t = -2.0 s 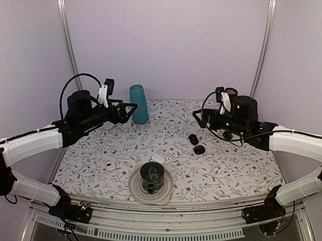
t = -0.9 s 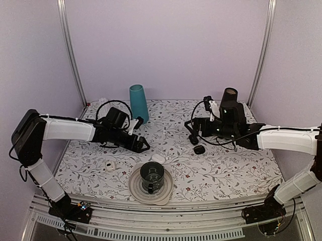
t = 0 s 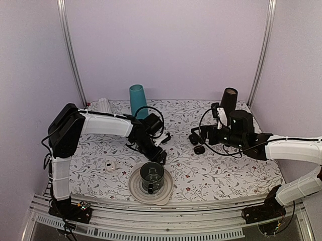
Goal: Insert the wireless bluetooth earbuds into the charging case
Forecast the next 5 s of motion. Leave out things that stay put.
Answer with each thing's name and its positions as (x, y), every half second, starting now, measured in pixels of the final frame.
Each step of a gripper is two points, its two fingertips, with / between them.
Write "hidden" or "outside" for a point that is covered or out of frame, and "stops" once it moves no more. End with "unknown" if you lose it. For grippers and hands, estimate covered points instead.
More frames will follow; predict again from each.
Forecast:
white earbud charging case: (158, 159) hidden hidden hidden hidden hidden hidden hidden (169, 129) (172, 130) (175, 131)
robot's left gripper: (153, 156)/(164, 164) (148, 153)/(158, 160) (138, 144)/(148, 149) (136, 142)/(150, 148) (136, 142)/(150, 147) (136, 142)/(147, 146) (136, 140)/(147, 144) (148, 129)/(158, 134) (161, 124)/(170, 132) (172, 126)/(179, 137) (175, 127)/(181, 140)
robot's right gripper: (192, 130)/(207, 128) (192, 130)/(207, 128) (190, 129)/(205, 127) (187, 128)/(202, 126) (187, 128)/(202, 126) (187, 128)/(202, 126) (186, 127)/(201, 126) (184, 129)/(196, 130) (185, 130)/(196, 134) (183, 132)/(191, 136) (179, 133)/(184, 136)

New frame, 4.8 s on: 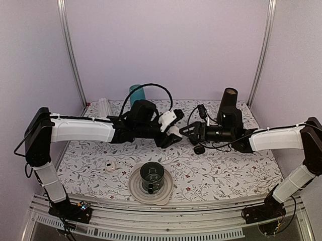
white earbud charging case: (175, 132) (175, 131) (176, 131) (179, 125) (181, 120) (177, 119) (171, 120) (170, 123) (170, 125) (169, 127) (168, 128)
robot's left gripper: (174, 127)/(181, 139) (175, 127)/(181, 140) (175, 125)/(182, 140) (170, 120)/(181, 137) (158, 118)/(165, 127) (166, 116)/(167, 122) (169, 121)/(168, 125) (170, 124)/(169, 126) (171, 125)/(170, 127) (169, 127)/(168, 130) (166, 130)/(165, 133)
robot's right gripper: (180, 132)/(186, 134) (179, 135)/(182, 136) (180, 134)/(181, 135) (183, 128)/(184, 128) (186, 122)/(188, 121) (182, 123)/(182, 122) (176, 125)/(176, 124) (175, 128)/(175, 126) (174, 128)/(175, 124) (172, 127)/(175, 122) (173, 122)/(177, 118)

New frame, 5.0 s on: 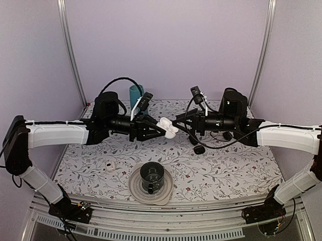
white earbud charging case: (168, 128) (157, 119) (148, 111) (144, 110) (142, 110) stops
robot's left gripper: (166, 130)/(165, 133) (158, 121)/(159, 124) (146, 113)/(148, 114) (141, 111)/(143, 113) stops
robot's right gripper: (173, 122)/(177, 118) (174, 120)/(179, 116) (177, 121)/(184, 118) (175, 134)/(182, 132) (172, 142)/(178, 140) (171, 150)/(175, 148) (169, 155)/(173, 152) (168, 158)/(172, 154) (167, 160)/(172, 156) (165, 163)/(170, 159) (178, 155)/(183, 153)

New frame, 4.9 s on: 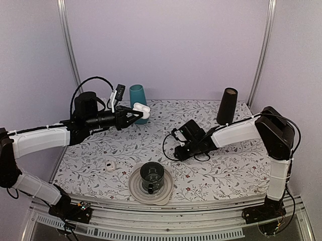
white earbud charging case: (141, 110) (141, 112) (141, 112) (141, 111) (140, 110) (140, 112) (139, 112) (138, 112) (136, 112) (134, 112) (133, 112)
robot's left gripper: (140, 113)/(142, 114) (140, 114)/(142, 115) (140, 114)/(142, 115) (139, 113)/(141, 114) (139, 112)/(141, 114) (139, 114)/(140, 115) (138, 114)/(140, 115) (137, 115)/(139, 116) (134, 114)/(136, 116) stops
robot's right gripper: (175, 156)/(180, 153) (174, 155)/(178, 153) (168, 162)/(172, 161) (166, 164)/(170, 162) (171, 162)/(173, 161) (182, 158)/(186, 156) (182, 158)/(190, 156) (179, 161)/(186, 162) (176, 157)/(184, 158) (175, 150)/(182, 150) (171, 148)/(178, 147)

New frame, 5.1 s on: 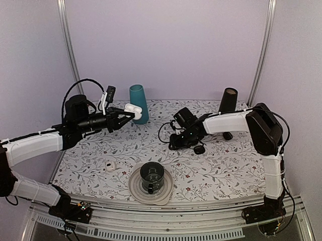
robot's right gripper: (169, 148)/(176, 147) (168, 150)/(175, 148) (171, 149)/(177, 148) (173, 150)/(175, 149) (169, 147)/(173, 146) (171, 150)/(178, 149) (161, 143)/(168, 143) (161, 145)/(174, 143) (164, 146)/(177, 143) (177, 146)/(189, 143) (161, 146)/(168, 142)

